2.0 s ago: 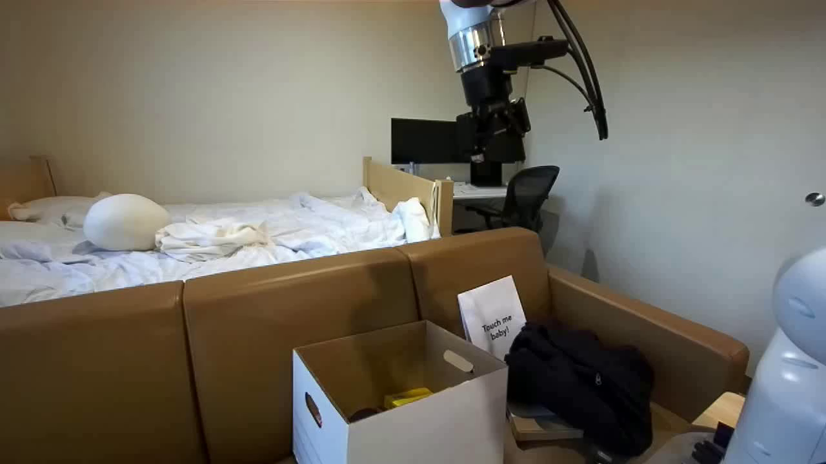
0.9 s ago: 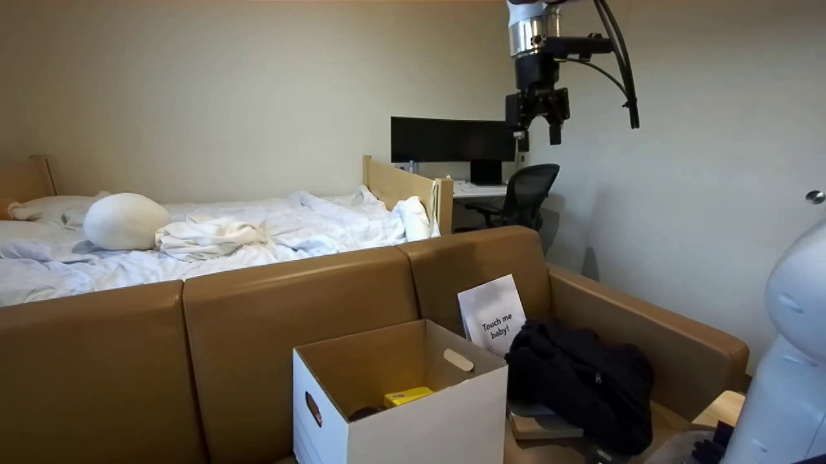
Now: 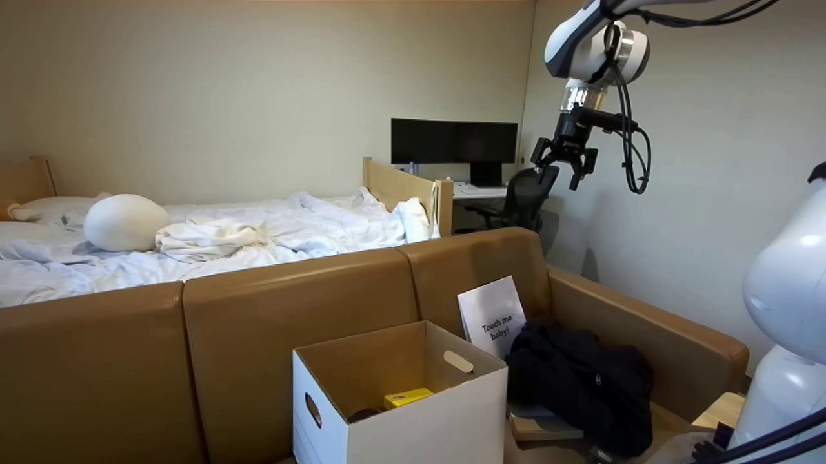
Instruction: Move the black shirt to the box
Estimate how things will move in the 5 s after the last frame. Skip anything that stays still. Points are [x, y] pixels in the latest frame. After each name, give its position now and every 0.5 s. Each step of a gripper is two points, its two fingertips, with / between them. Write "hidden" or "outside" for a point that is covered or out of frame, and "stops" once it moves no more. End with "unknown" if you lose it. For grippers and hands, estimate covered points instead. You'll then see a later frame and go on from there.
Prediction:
gripper: [571, 190]/[539, 185] [566, 199]/[535, 194] [566, 248]/[536, 245] [567, 265]/[538, 263] [559, 296]/[530, 293] [577, 344]/[547, 344] [574, 349]/[547, 348] [548, 362]/[536, 361] [536, 364]/[534, 364] [544, 329]/[542, 329] [567, 296]/[565, 297]

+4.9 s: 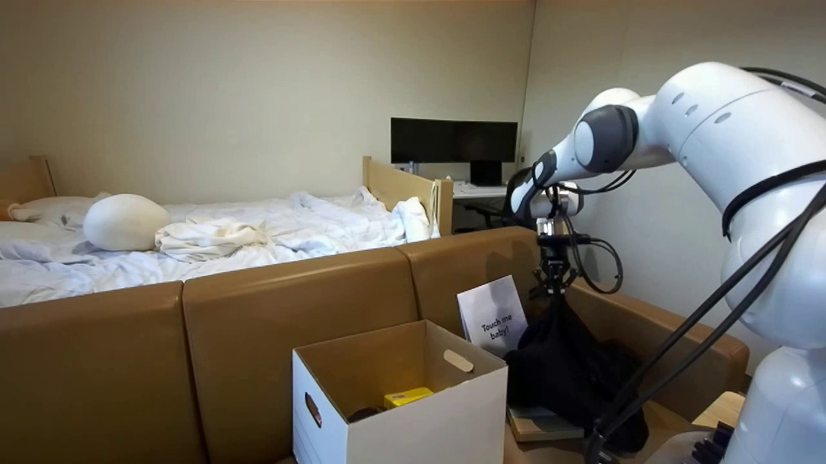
black shirt: [576, 375] [579, 368] [582, 362] [585, 341] [591, 319] [602, 316] [610, 289] [613, 205] [583, 180] [447, 227] [406, 292]
gripper: [558, 303]/[556, 303] [602, 282]/[600, 282] [604, 280]/[601, 281] [600, 246]/[598, 246] [608, 209]/[605, 209] [621, 190]/[618, 190] [631, 152]/[628, 152] [654, 44]/[651, 44] outside [469, 66]/[466, 66] [434, 161]/[431, 161]

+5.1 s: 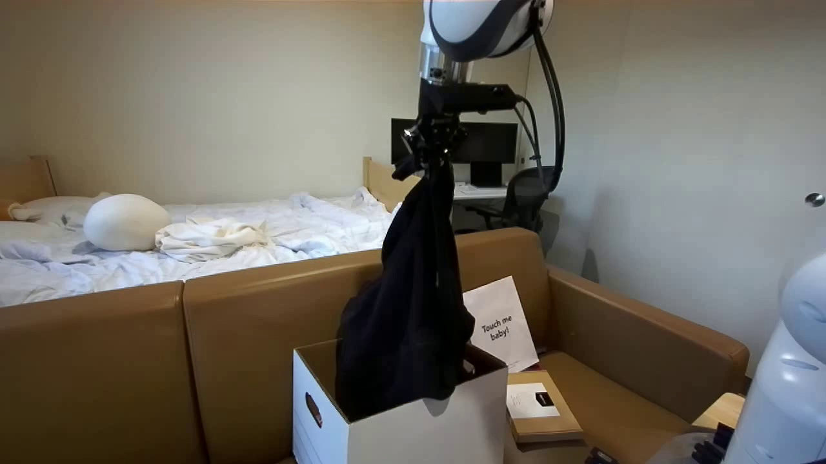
black shirt: [408, 312] [410, 325] [405, 347] [403, 353] [404, 351] [427, 325] [436, 322] [423, 338] [409, 353] [410, 364] [411, 372]
gripper: [431, 178]/[429, 178] [435, 207]/[432, 208] [442, 264]/[440, 264] [429, 274]/[427, 275] [435, 260]/[433, 260] [486, 211]/[485, 211] [498, 203]/[497, 202] [453, 222]/[452, 222] [417, 271]/[415, 271] [411, 288]/[410, 289] [410, 328]/[409, 329]

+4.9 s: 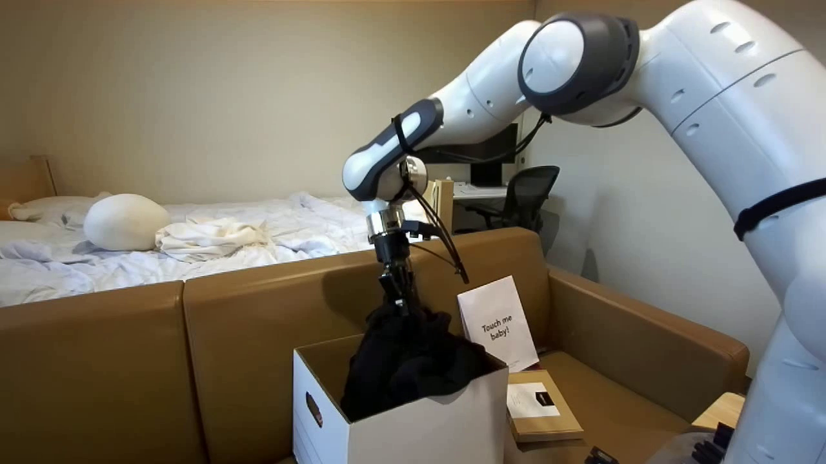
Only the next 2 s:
gripper: [408, 314]/[407, 315] [412, 367]/[411, 367] [406, 372]/[401, 372] [407, 333]/[395, 331] [413, 285]/[390, 282]

